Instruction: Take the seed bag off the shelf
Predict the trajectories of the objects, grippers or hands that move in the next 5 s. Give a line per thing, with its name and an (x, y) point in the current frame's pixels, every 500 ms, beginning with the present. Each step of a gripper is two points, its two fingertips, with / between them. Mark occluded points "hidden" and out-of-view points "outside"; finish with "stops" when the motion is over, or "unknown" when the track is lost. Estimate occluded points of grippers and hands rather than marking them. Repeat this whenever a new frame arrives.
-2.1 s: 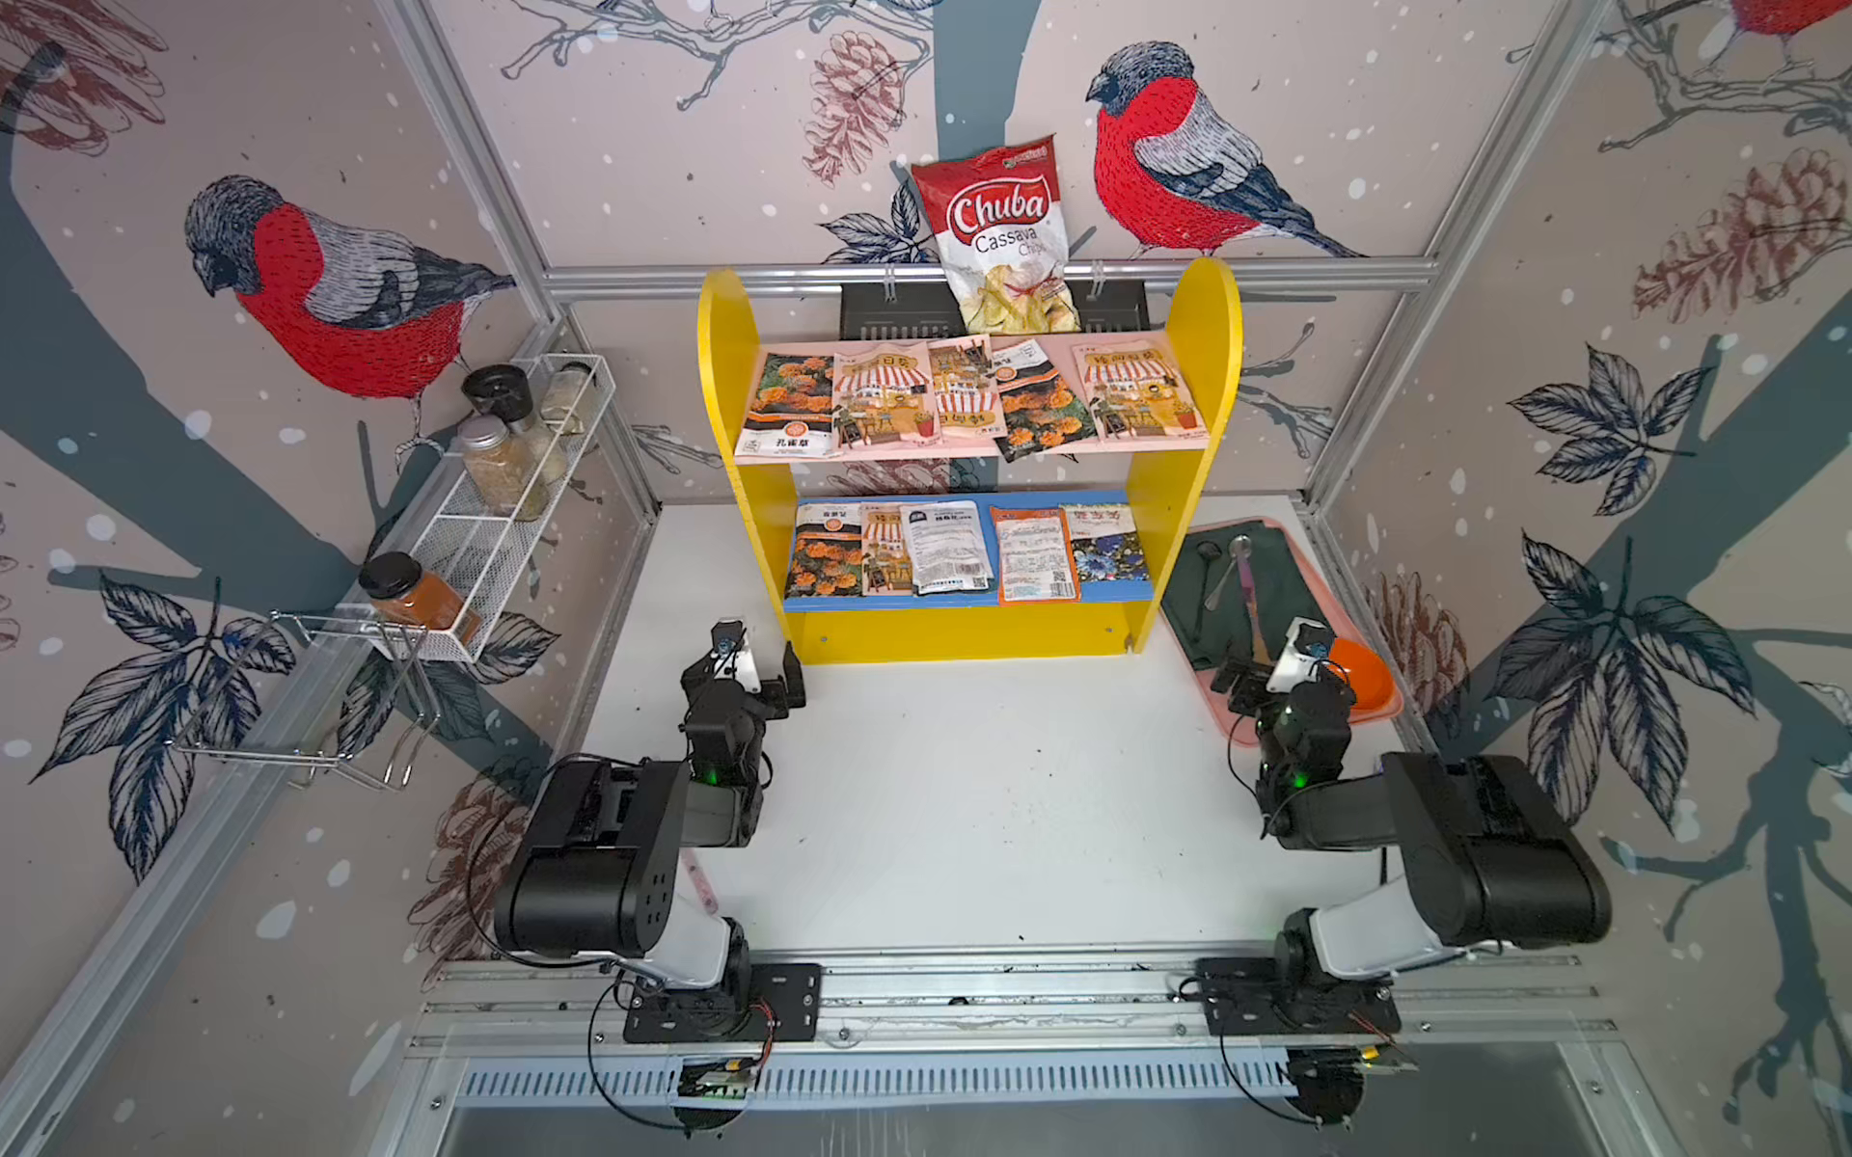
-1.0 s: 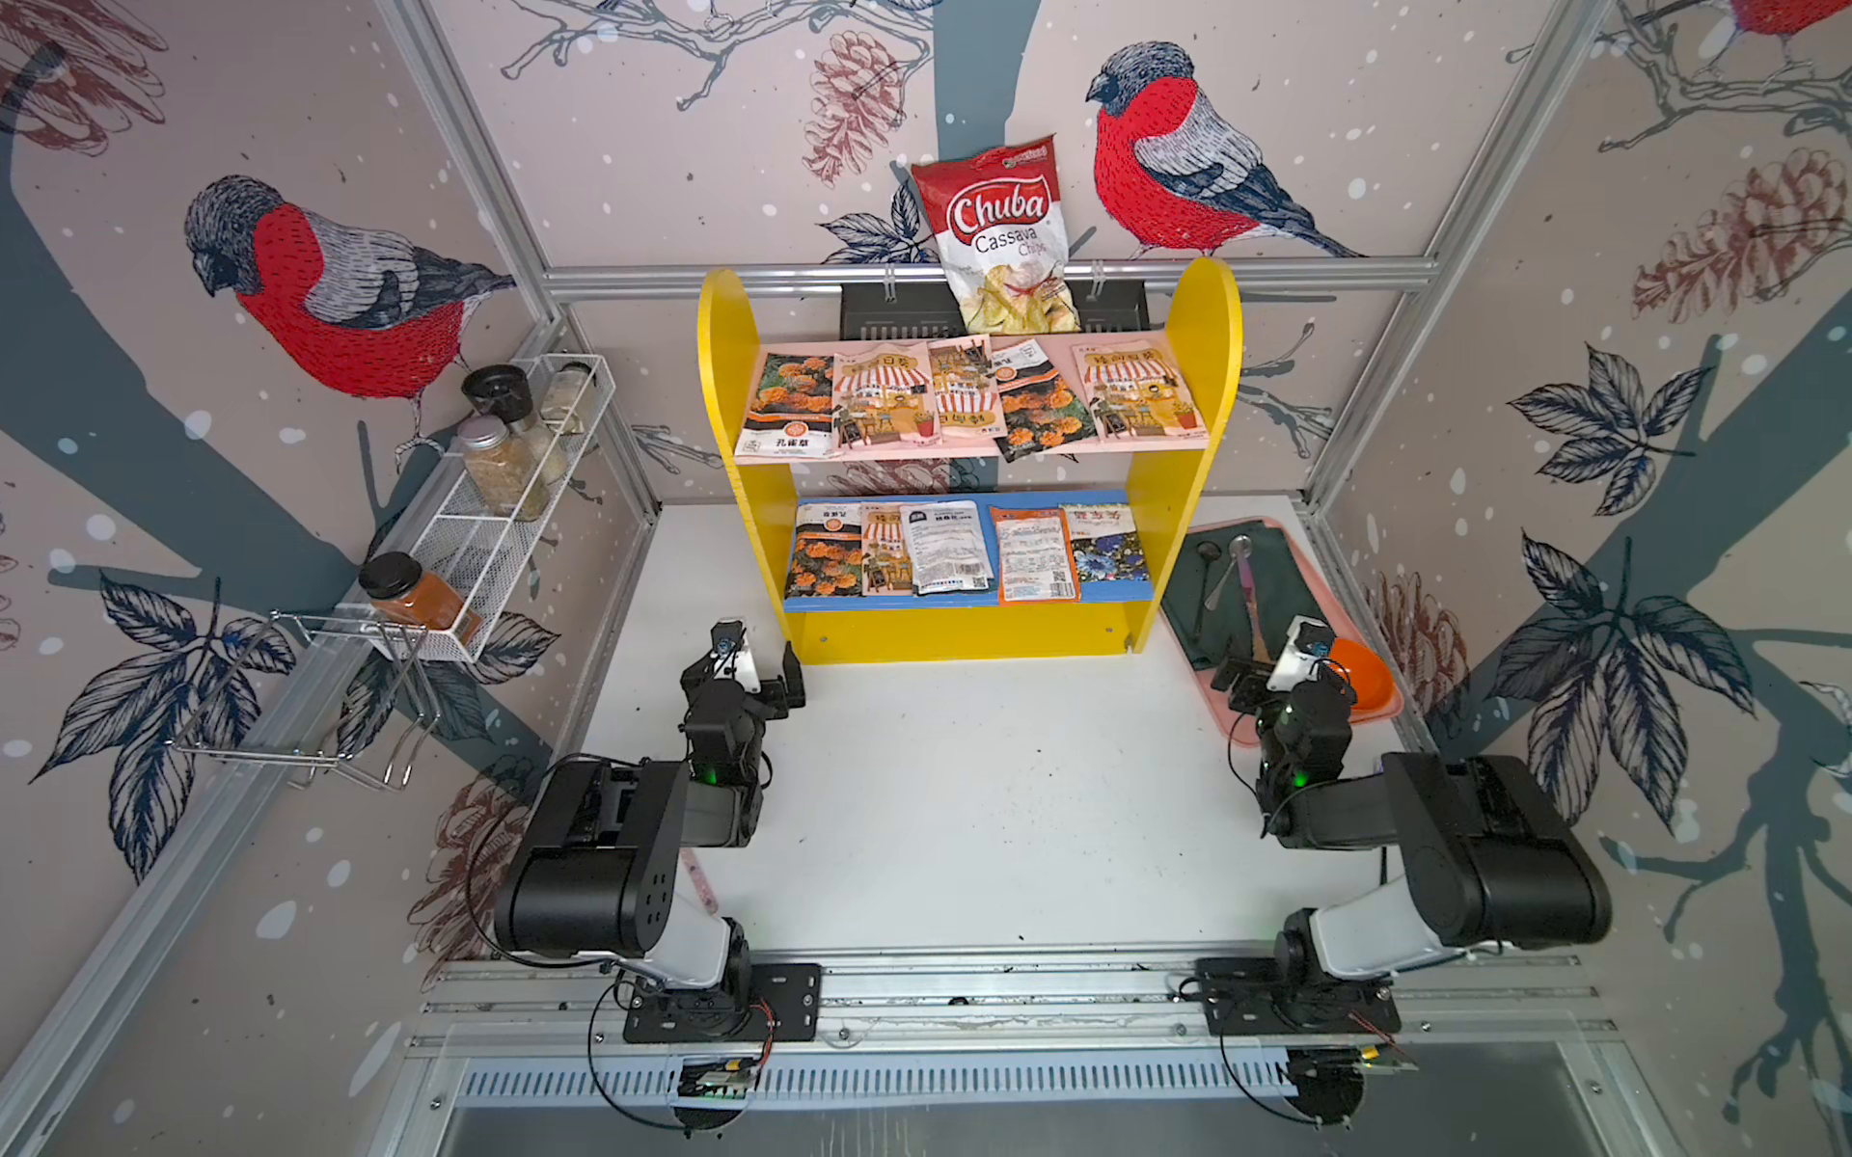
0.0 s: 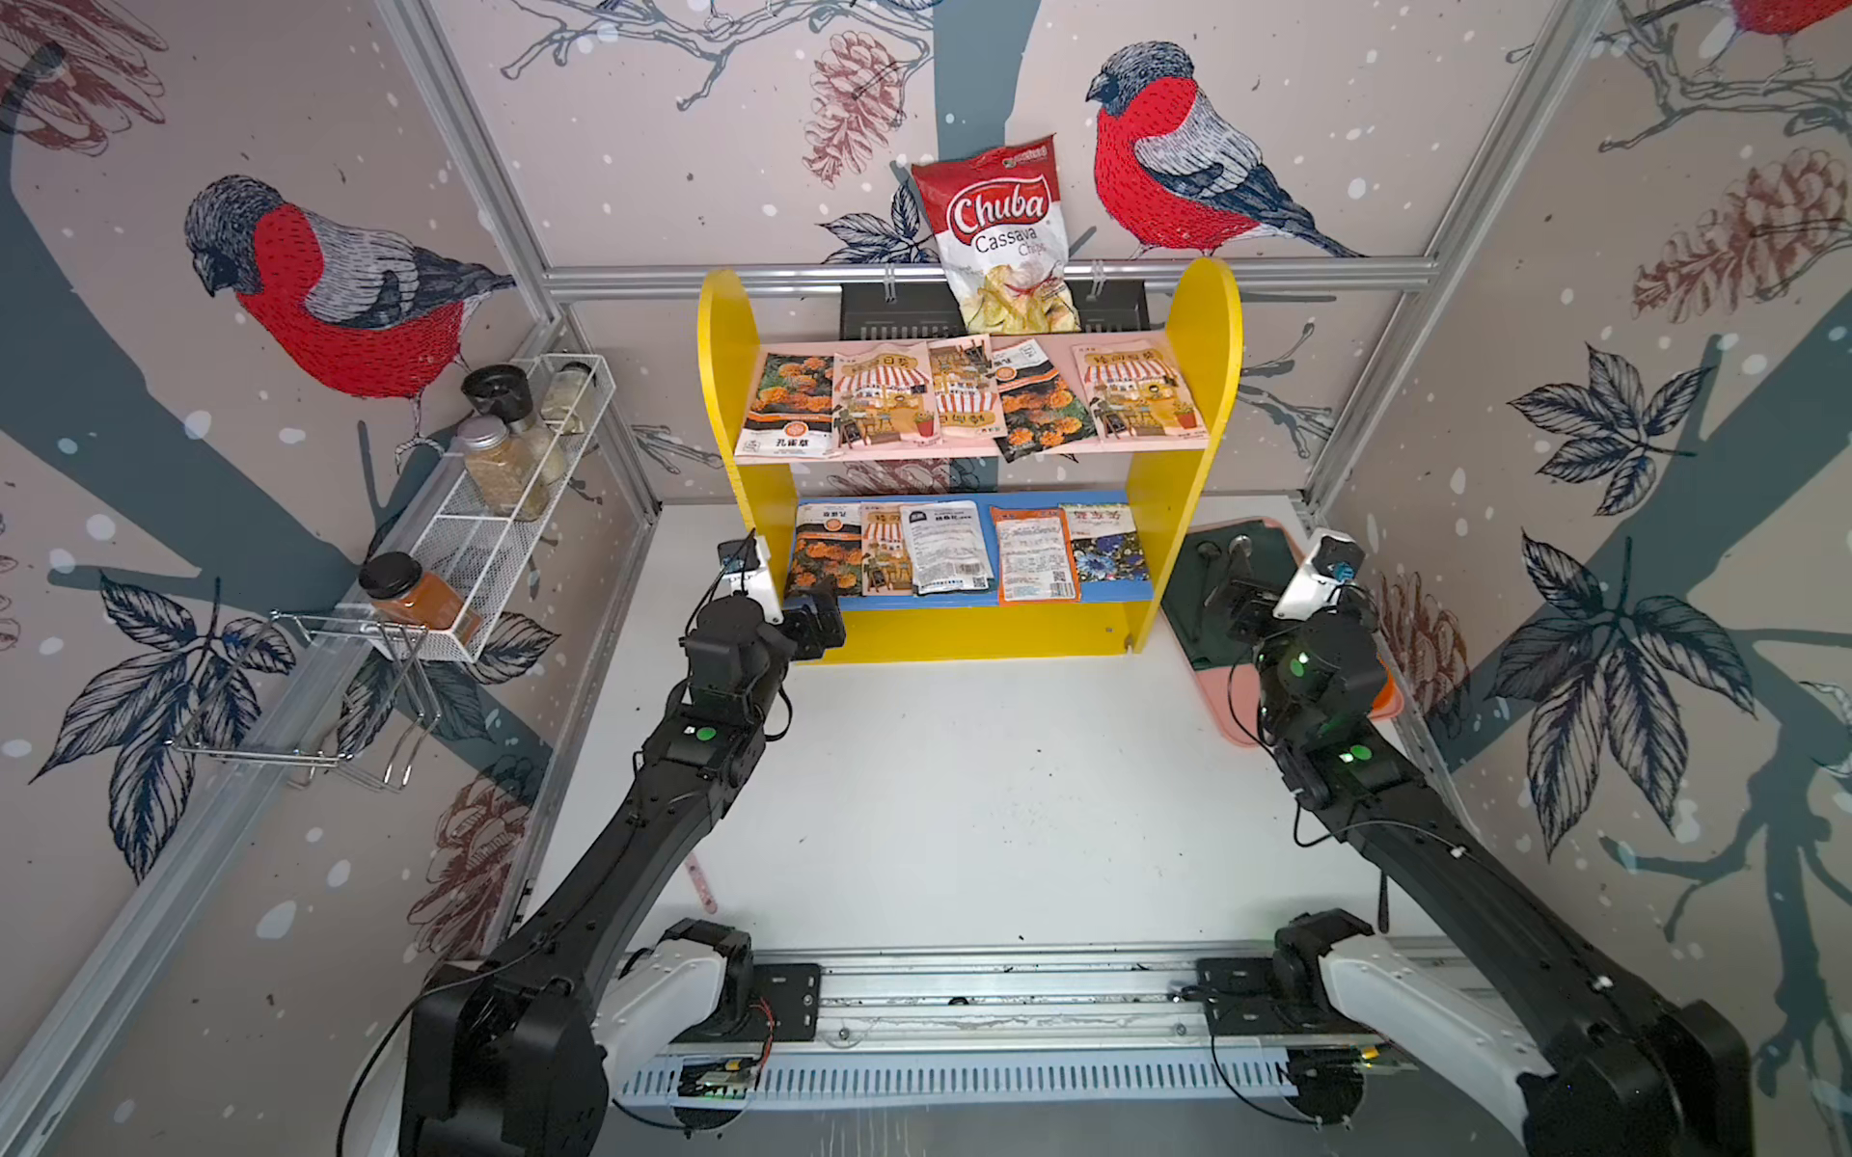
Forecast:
robot's left gripper: (757, 587)/(830, 578) (791, 552)/(855, 544) (822, 492)/(884, 478) (814, 422)/(873, 393) (818, 396)/(867, 368) (824, 409)/(865, 383) stops
robot's right gripper: (1238, 550)/(1320, 570) (1177, 568)/(1264, 572) (1170, 583)/(1255, 581) (1173, 589)/(1256, 587) (1178, 599)/(1261, 597) (1186, 604)/(1269, 603) (1189, 605)/(1272, 605) (1188, 606)/(1270, 604) (1112, 562)/(1184, 540) (1032, 444)/(1099, 415) (978, 403)/(1029, 386)

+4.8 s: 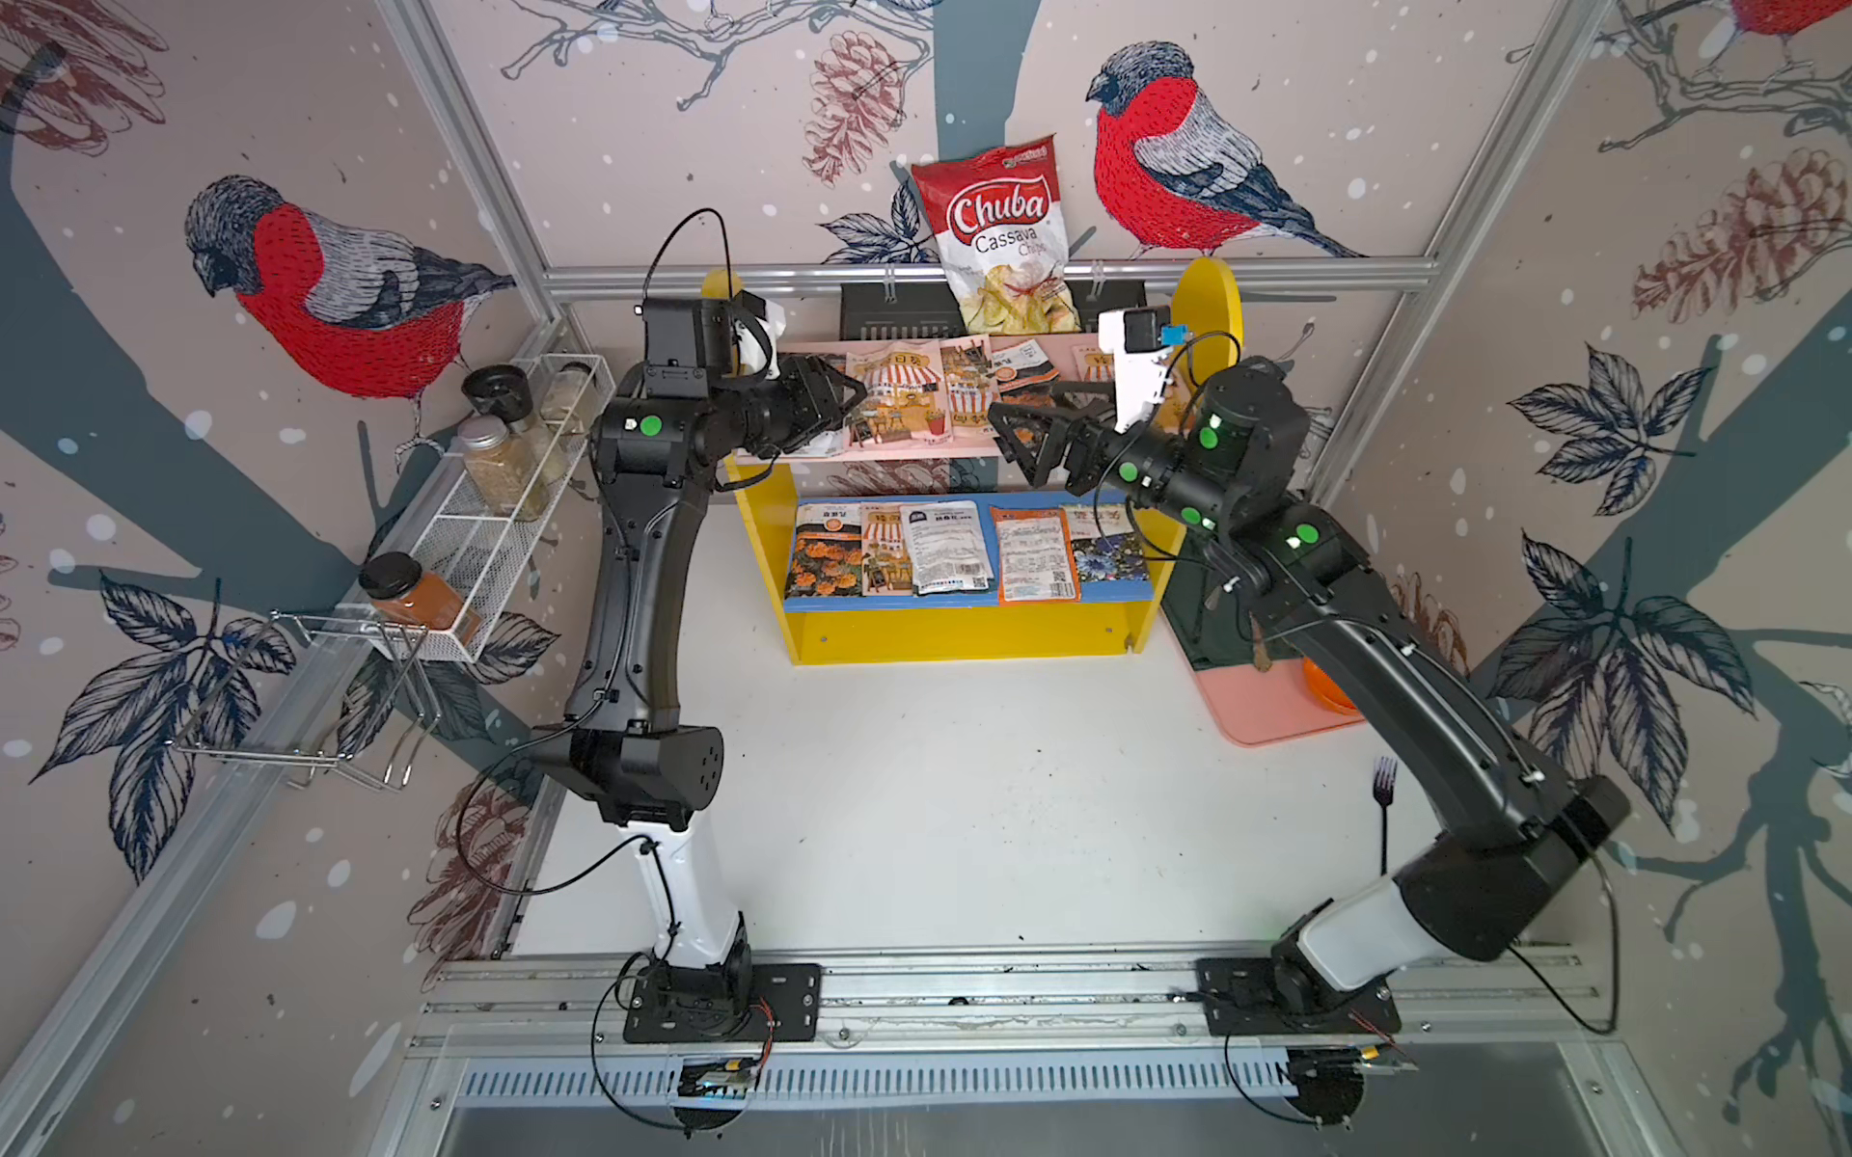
pink seed packet with striped awning picture: (897, 393) (897, 393) (899, 393) (900, 393) (903, 390) (908, 390) (916, 388) (922, 388) (928, 385) stops
robot's left gripper: (837, 409)/(864, 390) (837, 409)/(864, 390) (837, 409)/(863, 390) (846, 410)/(871, 391) (844, 408)/(871, 387) (847, 409)/(876, 385) (868, 407)/(879, 398) (879, 398)/(880, 397) stops
robot's right gripper: (994, 410)/(1051, 388) (949, 402)/(991, 389) (911, 401)/(953, 390) (910, 401)/(961, 388) (909, 403)/(960, 388) (904, 411)/(957, 391) stops

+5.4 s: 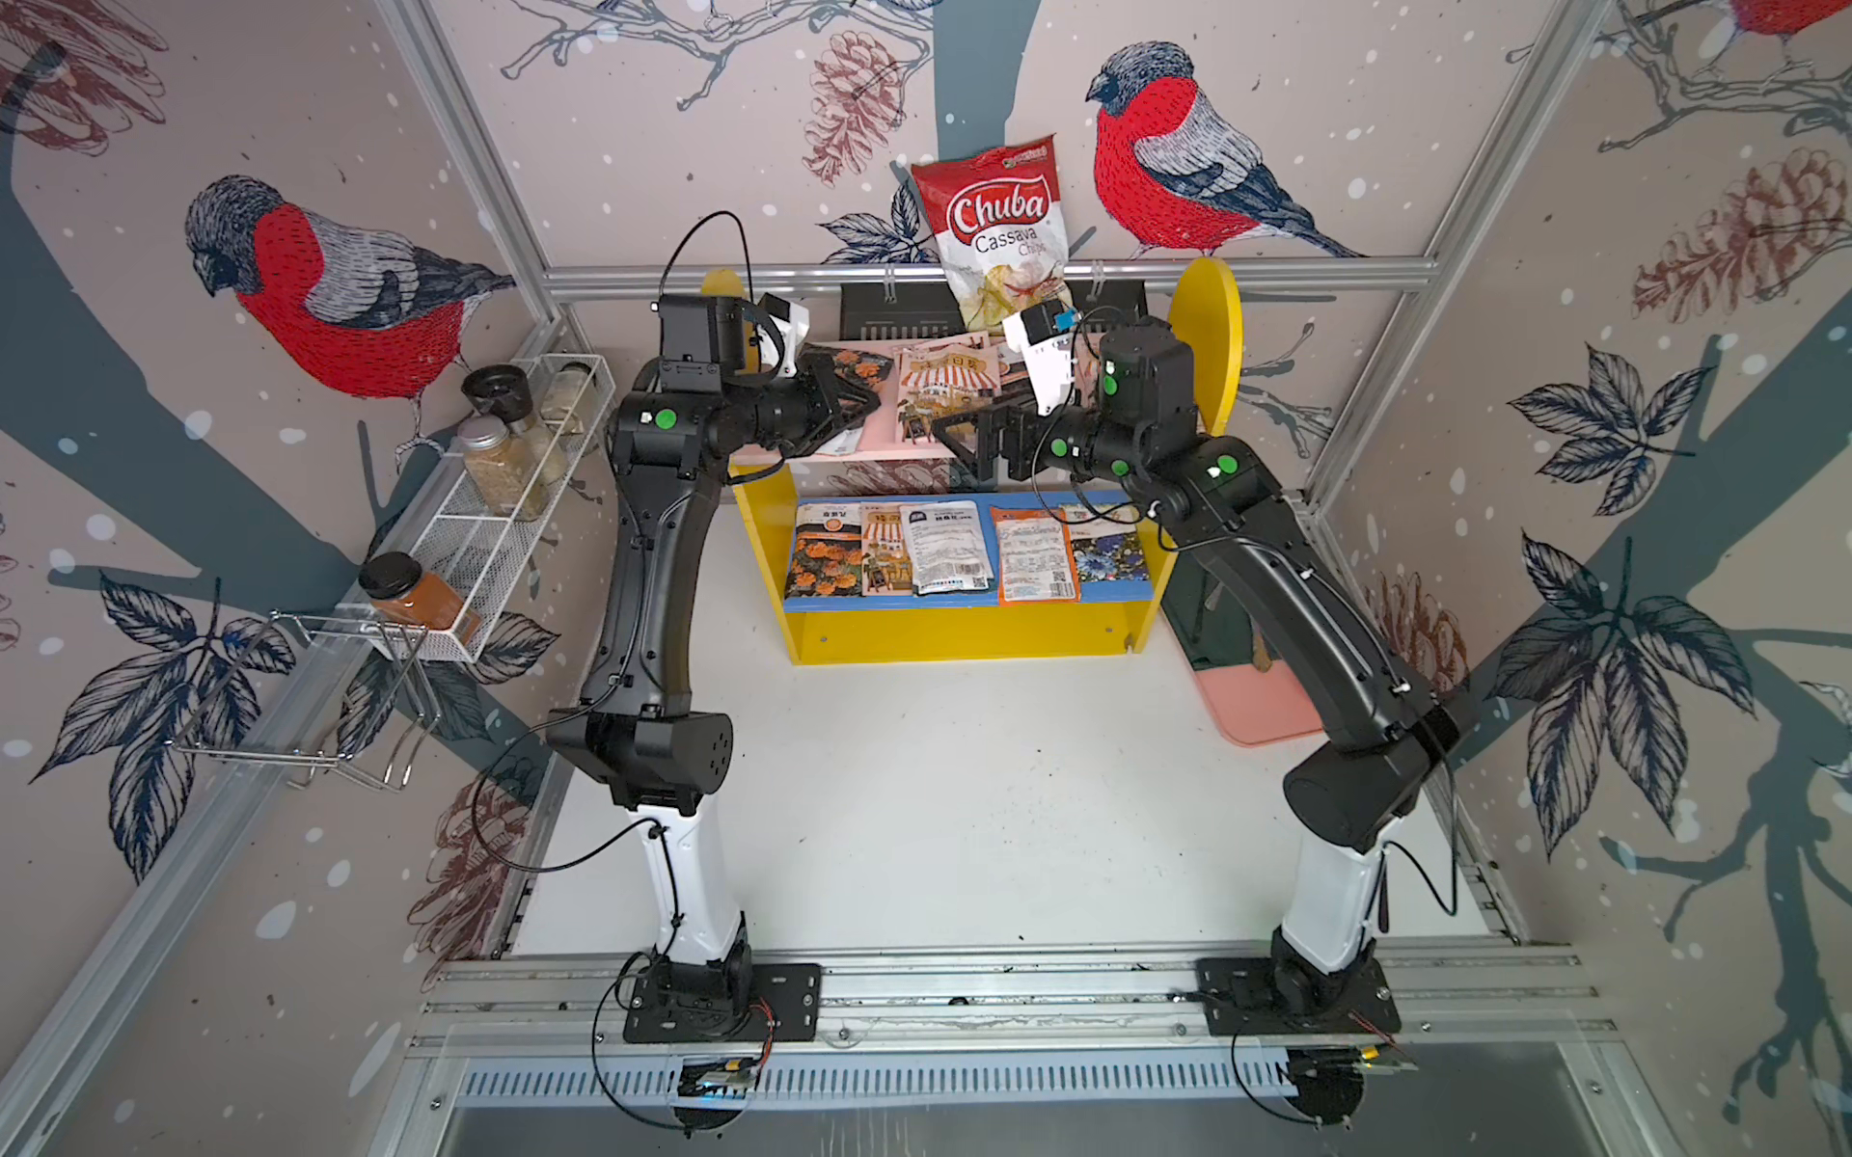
pink seed packet with striped awning picture: (946, 388) (946, 388) (949, 388) (949, 388) (949, 388) (951, 378) (951, 367) (949, 349) (944, 393) (933, 496) (923, 599)
robot's left gripper: (876, 401)/(878, 400) (868, 401)/(885, 386) (891, 413)/(909, 399) (887, 422)/(905, 409) (902, 422)/(914, 413) (910, 411)/(912, 410) (905, 392)/(906, 391) (909, 376)/(910, 375) (902, 379)/(903, 379) (893, 505)/(894, 505) (882, 624)/(883, 624)
robot's right gripper: (934, 426)/(990, 404) (968, 412)/(1021, 396) (977, 427)/(1020, 416) (968, 436)/(1003, 426) (968, 437)/(1004, 427) (969, 434)/(1007, 424) (976, 433)/(1030, 417) (994, 446)/(1044, 422) (1021, 464)/(1069, 435) (1018, 543)/(1034, 507) (998, 618)/(1016, 576)

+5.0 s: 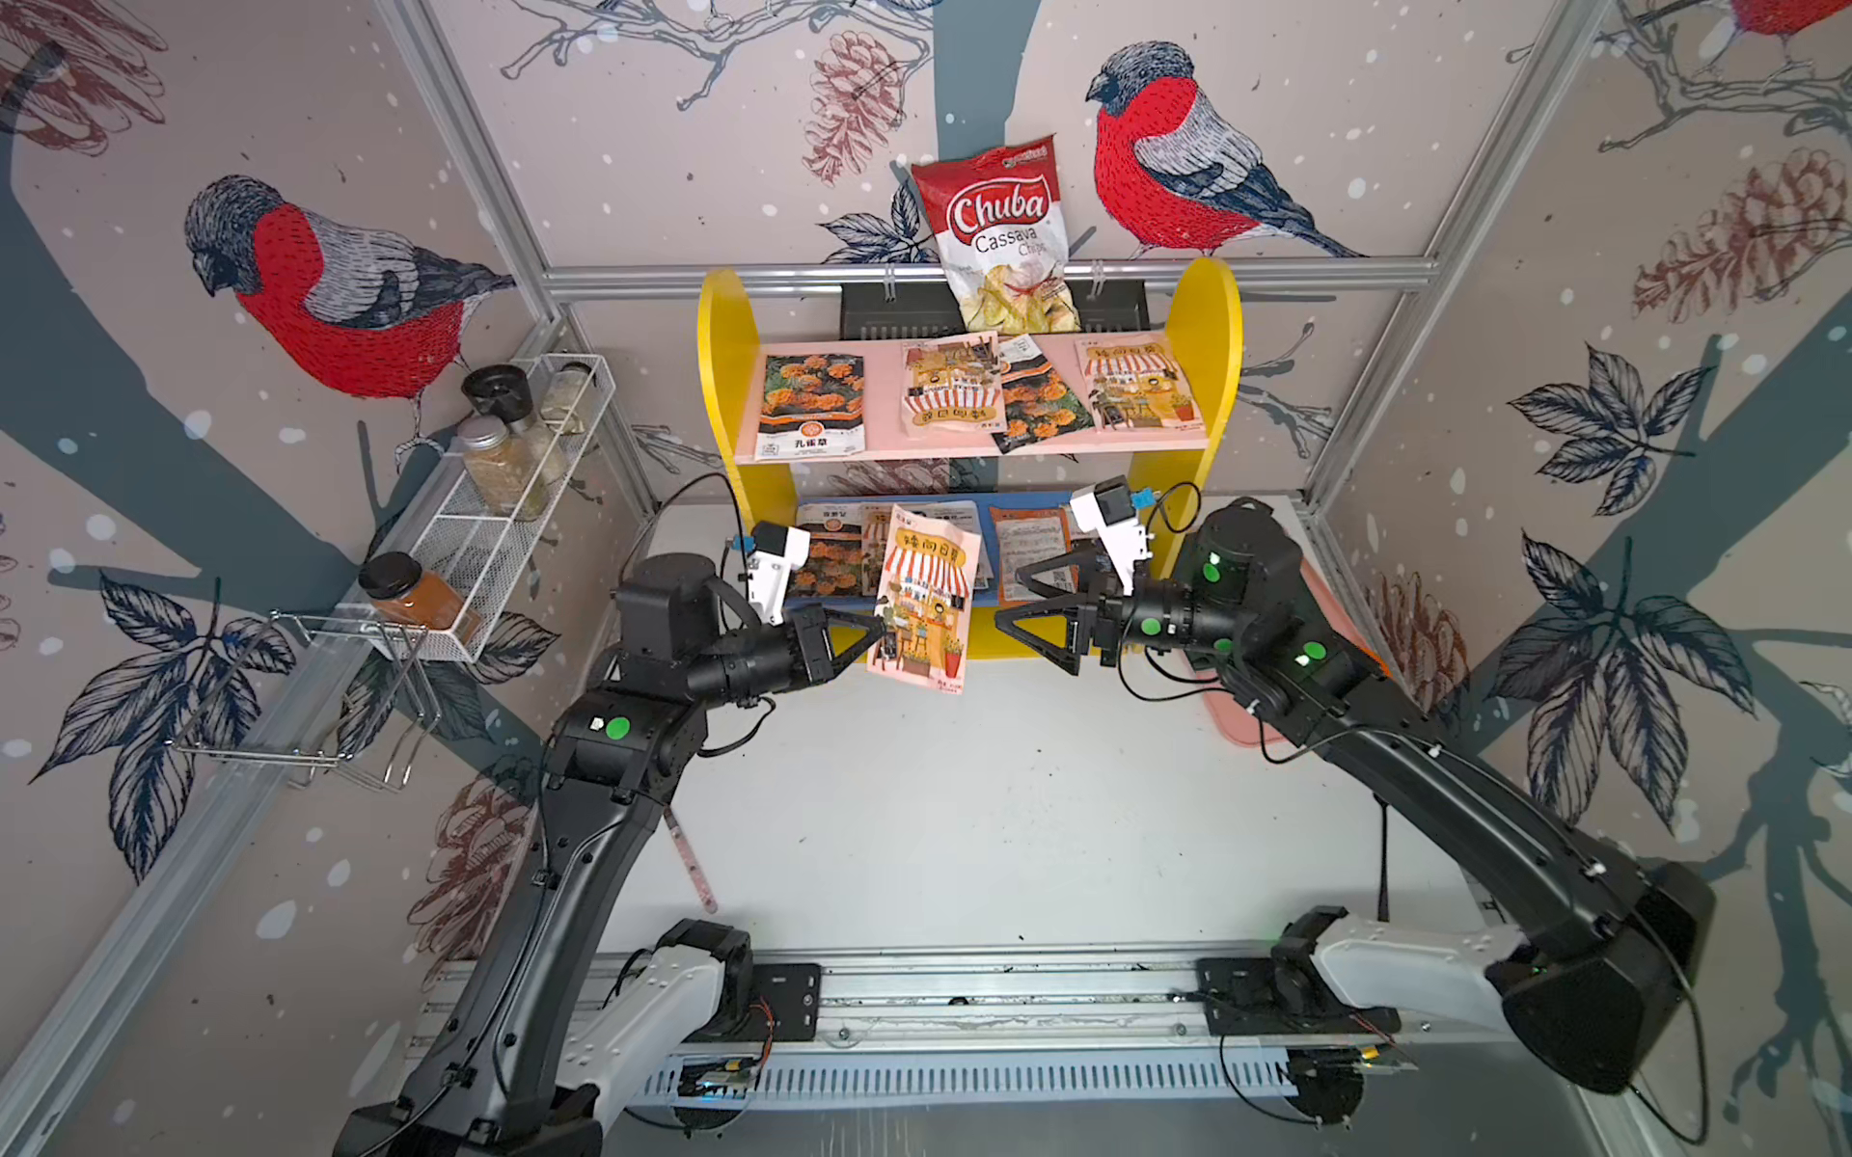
pink seed packet with striped awning picture: (923, 599) (891, 641) (859, 684) (828, 726) stops
robot's left gripper: (882, 624)/(883, 624) (852, 690)/(853, 690) (825, 717)/(827, 716) (798, 735)/(800, 734) (787, 744)/(788, 743) (773, 738)/(787, 728) (781, 682)/(792, 675) (817, 584)/(830, 578) (849, 469)/(862, 462) (885, 410)/(902, 401) (895, 428)/(912, 420)
robot's right gripper: (998, 618)/(1016, 576) (1023, 643)/(1063, 602) (1035, 656)/(1079, 617) (1040, 661)/(1085, 621) (1045, 662)/(1090, 622) (1045, 663)/(1090, 622) (1045, 661)/(1091, 620) (1069, 591)/(1122, 549) (1072, 554)/(1131, 514) stops

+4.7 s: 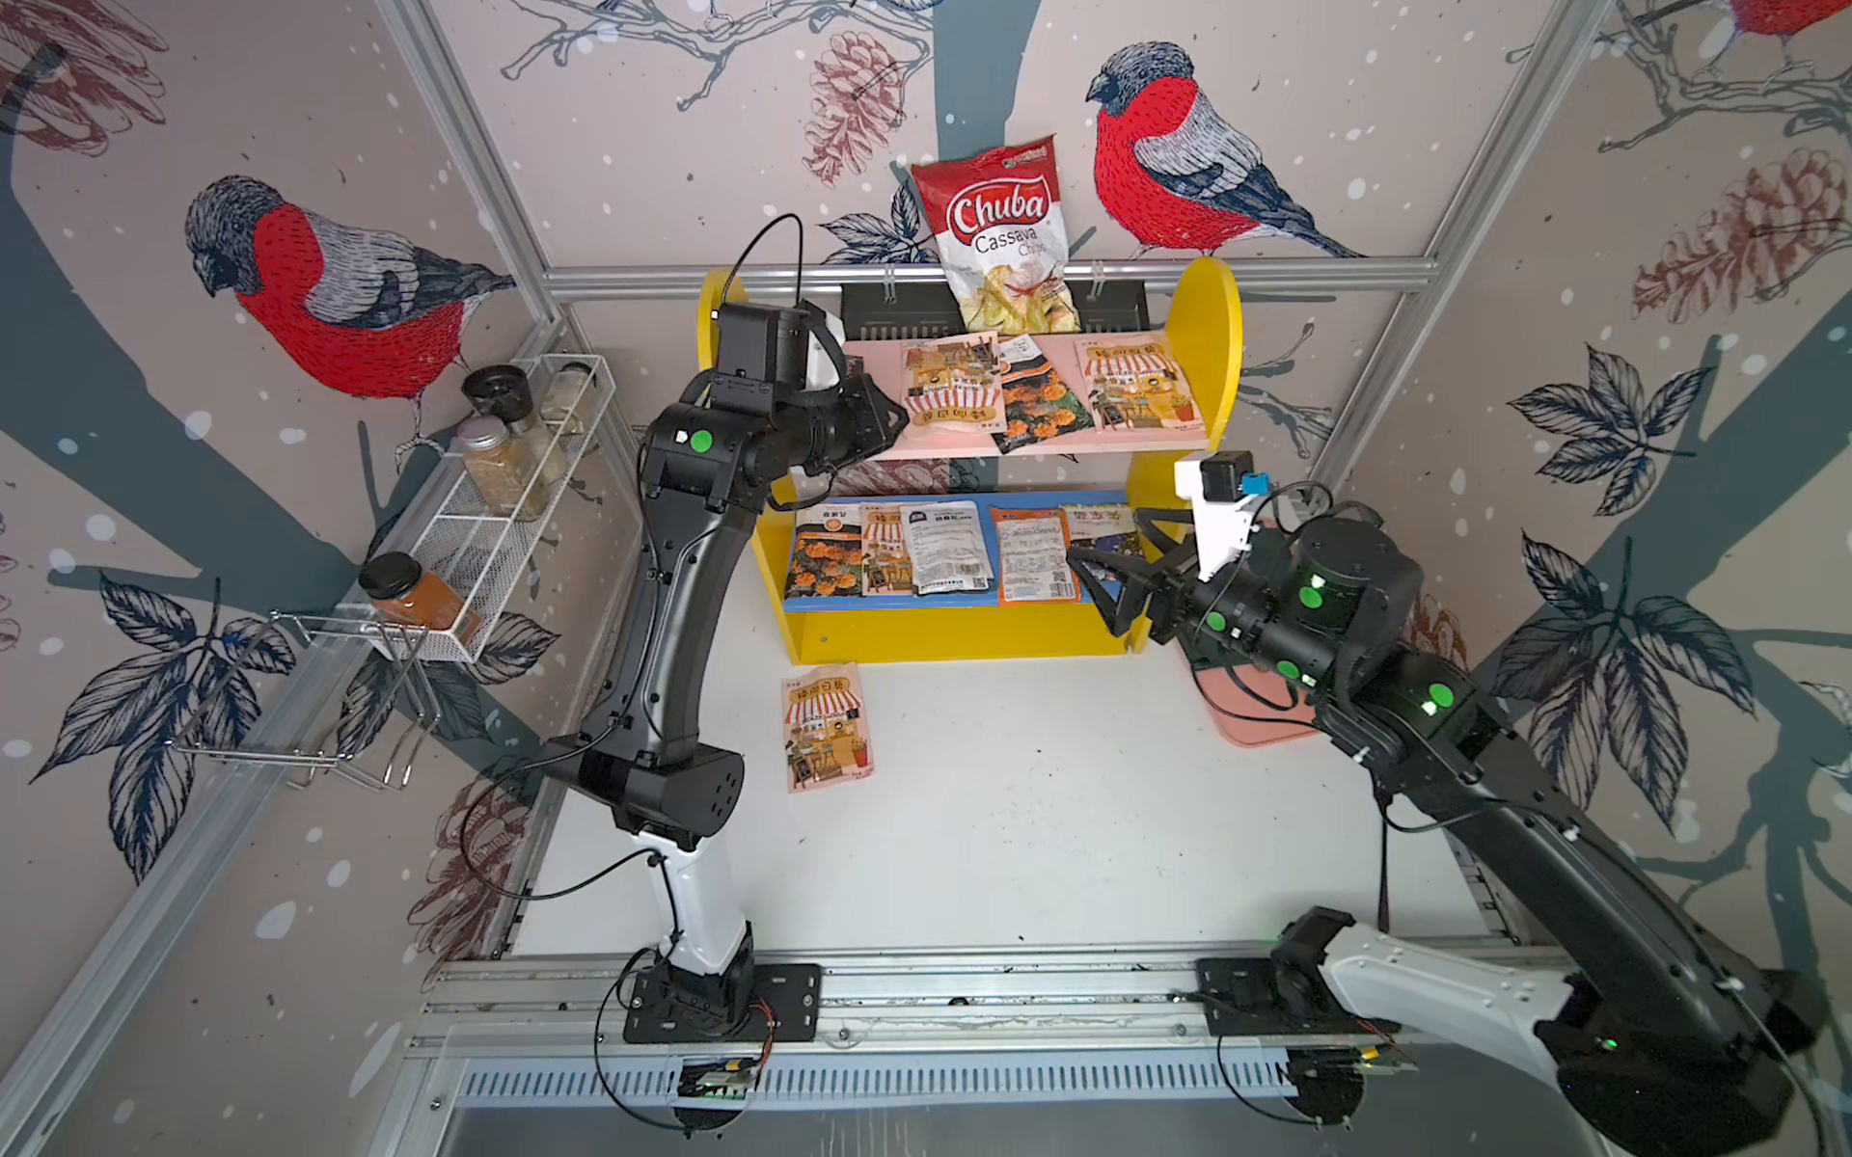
robot's left gripper: (890, 423)/(907, 414) (902, 428)/(918, 421) (903, 426)/(917, 421) (911, 423)/(913, 422) (907, 424)/(909, 423) (916, 394)/(917, 393) (895, 406)/(907, 398) (908, 409)/(919, 401) (916, 416)/(927, 410) stops
robot's right gripper: (1070, 552)/(1133, 515) (1072, 558)/(1136, 521) (1058, 530)/(1122, 492) (1055, 532)/(1119, 491) (1054, 546)/(1117, 505) (1062, 548)/(1126, 510) (1081, 487)/(1138, 463) (1032, 447)/(1069, 444) (998, 439)/(1031, 442) (983, 431)/(1017, 435) (1002, 430)/(1037, 435)

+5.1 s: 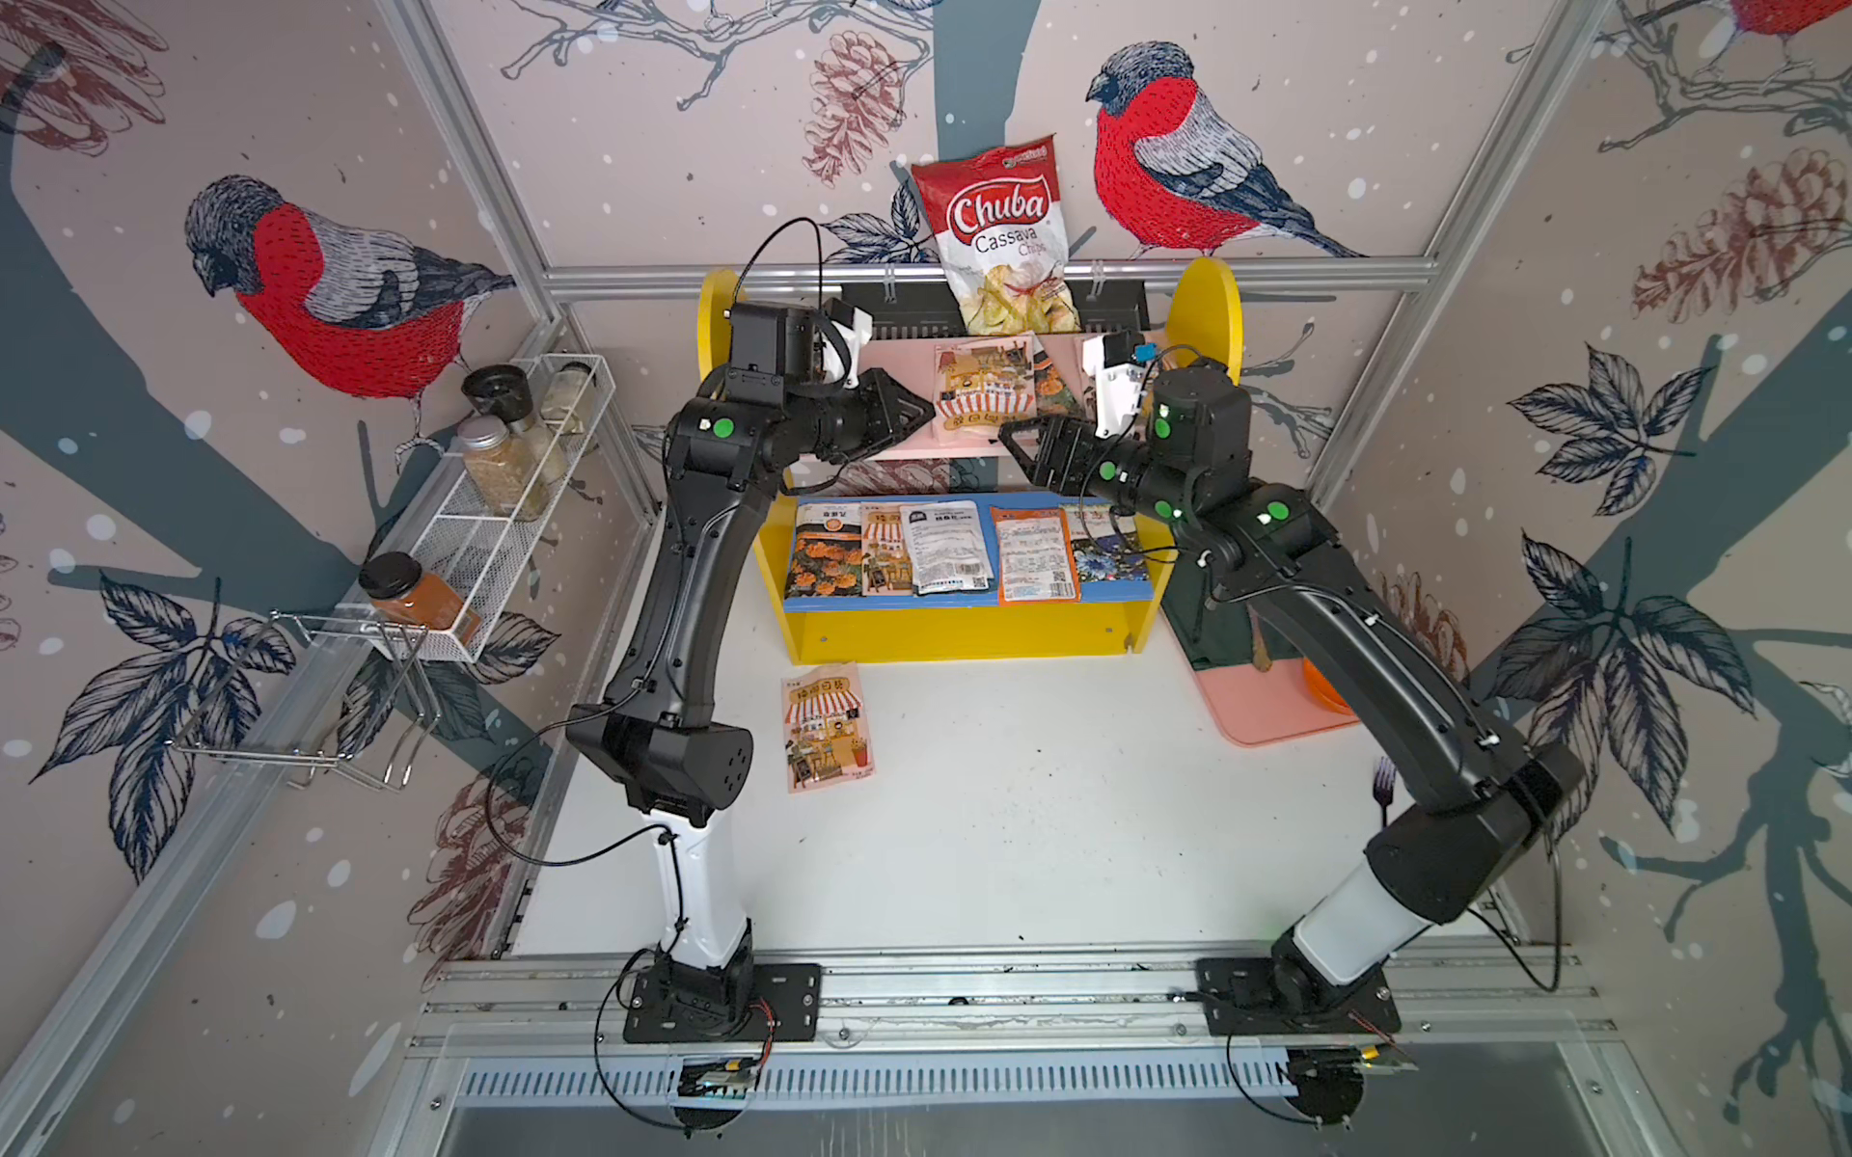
robot's left gripper: (921, 417)/(933, 411) (926, 419)/(941, 411) (930, 428)/(946, 420) (934, 429)/(951, 421) (938, 430)/(943, 427) (936, 430)/(937, 429) (933, 437)/(935, 436) (929, 446)/(931, 446) (910, 442)/(930, 432) (879, 468)/(935, 445) (865, 510)/(926, 507)
robot's right gripper: (1003, 430)/(1038, 435) (1004, 430)/(1039, 434) (1003, 430)/(1038, 434) (997, 431)/(1033, 435) (996, 430)/(1032, 433) (1014, 433)/(1049, 435) (1030, 435)/(1065, 438) (1030, 457)/(1058, 462) (1026, 446)/(1044, 454) stops

